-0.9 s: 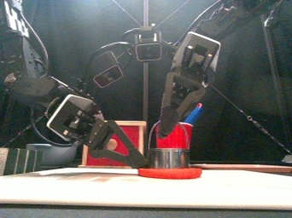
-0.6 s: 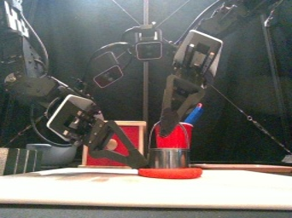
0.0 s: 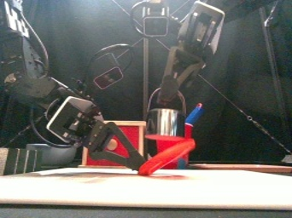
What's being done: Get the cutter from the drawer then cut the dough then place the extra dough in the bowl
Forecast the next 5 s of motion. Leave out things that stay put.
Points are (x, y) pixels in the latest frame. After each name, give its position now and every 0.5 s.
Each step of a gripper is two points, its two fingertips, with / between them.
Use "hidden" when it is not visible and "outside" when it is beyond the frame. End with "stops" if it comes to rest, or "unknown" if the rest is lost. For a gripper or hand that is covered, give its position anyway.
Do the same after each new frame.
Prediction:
round metal cutter with handle: (166, 116) (208, 118) (232, 147) (234, 152) (235, 155) stops
red dough ring: (167, 157) (171, 172) (172, 169) (168, 164) (164, 163) (162, 167) (160, 171) (161, 172) (161, 172) (161, 172) (162, 167)
robot's left gripper: (149, 168)/(148, 171) (149, 168)/(148, 170) (153, 148)/(153, 147) (153, 140)/(154, 139) (147, 128)/(148, 124) (151, 137)/(153, 134) (155, 159)/(156, 161) (157, 166)/(159, 169) (157, 168)/(157, 170) stops
robot's right gripper: (160, 87)/(159, 91) (207, 103)/(204, 106) (223, 124)/(220, 126) (221, 116)/(214, 126) (212, 110)/(206, 120) (207, 106)/(202, 117) (200, 101)/(196, 113) (201, 104)/(197, 116) (201, 107)/(197, 118) (201, 110)/(197, 121) (201, 111)/(197, 122)

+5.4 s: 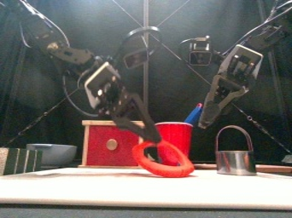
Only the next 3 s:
red dough ring: (163, 159) (143, 107) (108, 91) (75, 106) (64, 126) hidden hidden
robot's left gripper: (163, 133)/(164, 131) (147, 84)/(147, 77) (108, 71)/(108, 64) (74, 98)/(76, 95) (61, 119)/(66, 114) (55, 124)/(68, 112) (67, 114)/(75, 102)
robot's right gripper: (201, 113)/(198, 124) (200, 116)/(197, 125) (199, 116)/(196, 125) (197, 116)/(195, 125) (196, 115)/(195, 124) (195, 113)/(193, 123) (176, 94)/(175, 105)

